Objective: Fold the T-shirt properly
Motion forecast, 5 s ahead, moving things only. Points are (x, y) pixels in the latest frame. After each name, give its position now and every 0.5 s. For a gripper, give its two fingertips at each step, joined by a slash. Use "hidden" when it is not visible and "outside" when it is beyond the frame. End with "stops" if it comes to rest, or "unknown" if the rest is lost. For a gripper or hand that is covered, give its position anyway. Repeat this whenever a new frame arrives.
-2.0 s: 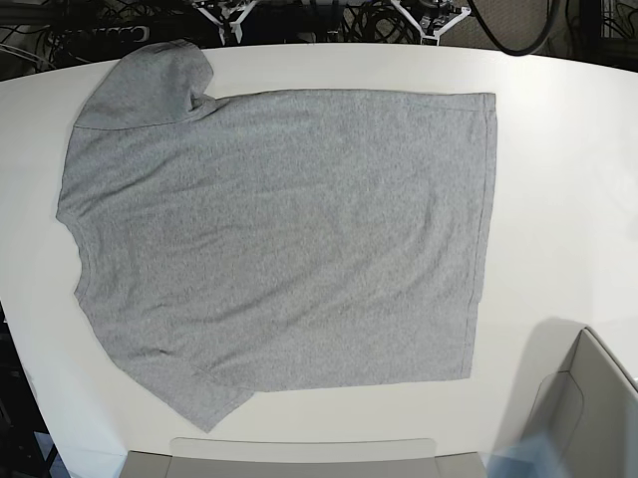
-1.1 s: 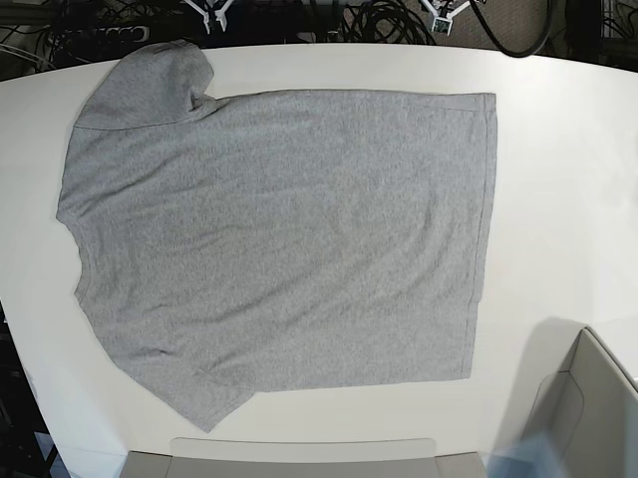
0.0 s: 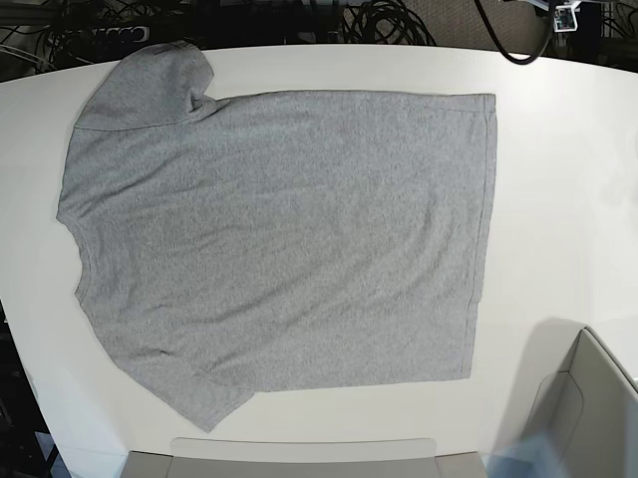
robot's left gripper: (551, 37)/(550, 37) (572, 125)/(572, 125) (547, 127)/(526, 123) (503, 149)/(484, 140) (451, 138)/(424, 123) (456, 142)/(428, 128) (455, 139)/(427, 124) (454, 138)/(427, 124) (453, 132)/(426, 117) (452, 126)/(425, 112) (443, 133)/(418, 120)
robot's right gripper: outside (133, 79)/(132, 79) (96, 116)/(88, 116) (77, 134)/(68, 135) (75, 131)/(67, 133) (78, 130)/(71, 131) (78, 98)/(73, 97) (92, 90)/(88, 88) (109, 100)/(105, 99) (104, 95)/(98, 95) (38, 252)/(30, 255)

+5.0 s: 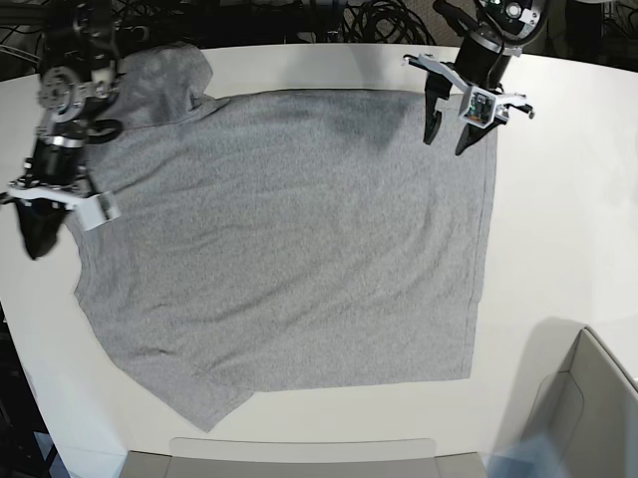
robot's left gripper: (443, 133)/(418, 120) (442, 134)/(418, 121) (440, 133)/(416, 121) (447, 136)/(423, 123) (448, 140)/(424, 127) (453, 138)/(429, 125) (454, 143)/(429, 131) (464, 139)/(441, 133) (502, 119)/(485, 123) (485, 104)/(469, 107) (460, 106)/(458, 106)
robot's right gripper: (38, 252)/(30, 255) (63, 243)/(57, 249) (67, 240)/(54, 253) (70, 157)/(49, 162) (102, 121)/(87, 116) (90, 89)/(79, 80) (116, 106)/(105, 97) (139, 104)/(129, 96) (133, 104)/(122, 97) (136, 105)/(126, 99) (139, 102)/(136, 100)

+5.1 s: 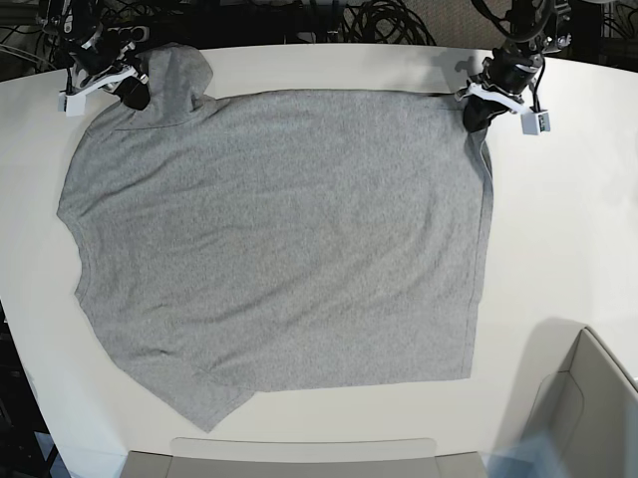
grey T-shirt: (271, 235) (276, 228) (280, 230) (281, 246) (282, 262) (282, 272) (283, 277) stops
robot's left gripper: (462, 107)/(460, 107) (489, 101)/(487, 101) (508, 113)/(506, 113) (493, 146)/(492, 146) (501, 181)/(499, 182) (503, 207)/(502, 208) (495, 232)/(494, 232) (498, 225)/(496, 226) (512, 238)/(497, 243) (507, 201)/(490, 206) (487, 198)/(470, 201)
robot's right gripper: (138, 101)/(137, 100) (105, 92)/(104, 92) (101, 119)/(100, 119) (100, 163)/(98, 162) (99, 195)/(98, 195) (104, 232)/(103, 232) (114, 249)/(113, 249) (116, 261)/(108, 259) (99, 270)/(82, 267) (75, 210)/(60, 204) (87, 198)/(73, 192)

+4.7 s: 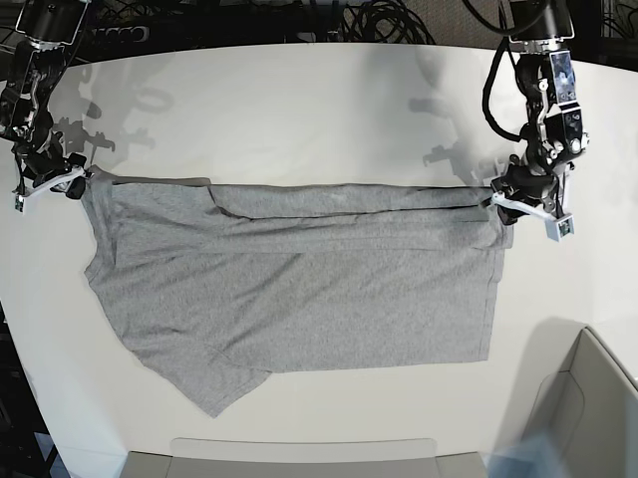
grey T-shirt: (285, 279) (285, 279) (284, 270) (287, 240) (294, 197) (296, 187) (296, 186) (296, 186) (298, 185) stops
robot's left gripper: (509, 206)/(493, 211) (487, 197)/(470, 200) (481, 185)/(479, 186) (503, 134)/(501, 135) (507, 89)/(505, 89) (511, 92)/(500, 92) (554, 109)/(540, 110) (533, 199)/(519, 200) (525, 190)/(512, 192) (526, 198)/(513, 201) (524, 196)/(510, 199)
robot's right gripper: (76, 197)/(63, 191) (102, 202)/(88, 197) (88, 192)/(88, 192) (75, 141)/(74, 141) (78, 92)/(77, 92) (89, 97)/(77, 95) (52, 117)/(39, 115) (119, 251)/(104, 251) (131, 236)/(118, 235) (142, 247)/(127, 247) (153, 306)/(135, 302)

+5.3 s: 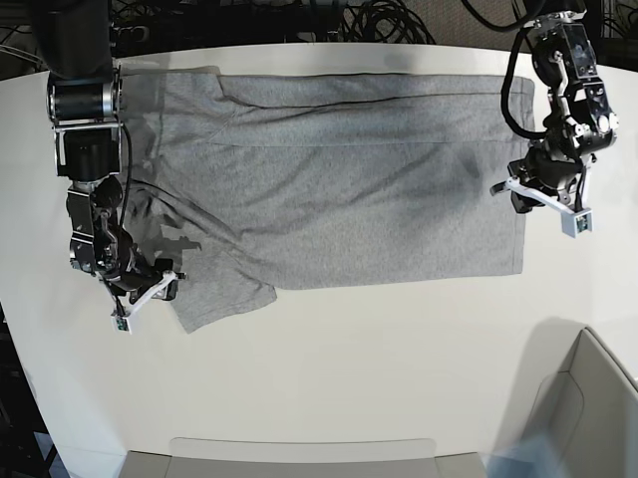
grey T-shirt: (302, 182) (302, 182) (302, 182) (302, 182) (302, 182) (311, 188) (313, 189) (312, 172) (309, 156) (306, 143) (303, 137)
robot's left gripper: (521, 194)/(508, 196) (526, 212)/(510, 216) (520, 246)/(504, 255) (507, 246)/(489, 252) (494, 251)/(492, 252) (515, 283)/(514, 283) (520, 267)/(519, 267) (531, 245)/(530, 246) (529, 204)/(527, 204) (522, 184)/(520, 184) (533, 157)/(531, 157)
robot's right gripper: (167, 294)/(149, 291) (192, 292)/(174, 291) (207, 288)/(189, 288) (207, 288)/(189, 287) (193, 286)/(191, 286) (181, 303)/(179, 303) (180, 323)/(179, 323) (178, 282)/(176, 282) (154, 241)/(152, 241) (136, 212)/(134, 212) (121, 178)/(119, 178)

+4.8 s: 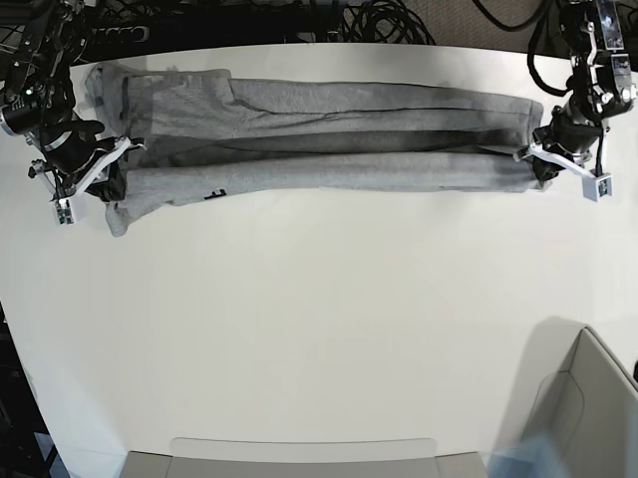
grey T-shirt: (304, 137) (302, 136) (302, 136) (302, 136) (308, 141) (315, 145) (330, 145) (321, 144) (306, 142) (293, 139) (287, 139)
robot's left gripper: (531, 166)/(529, 166) (532, 144)/(530, 145) (521, 135)/(513, 136) (530, 127)/(517, 130) (503, 129)/(489, 129) (531, 157)/(528, 158) (544, 205)/(541, 206) (484, 163)/(481, 163) (396, 141)/(393, 140) (344, 132)/(341, 131) (308, 129)/(305, 126)
robot's right gripper: (116, 196)/(114, 197) (137, 152)/(135, 152) (136, 144)/(130, 145) (140, 146)/(123, 147) (136, 146)/(119, 149) (132, 154)/(115, 156) (135, 157)/(119, 159) (138, 158)/(121, 160) (138, 158)/(121, 160) (165, 152)/(149, 155) (166, 152)/(149, 155)

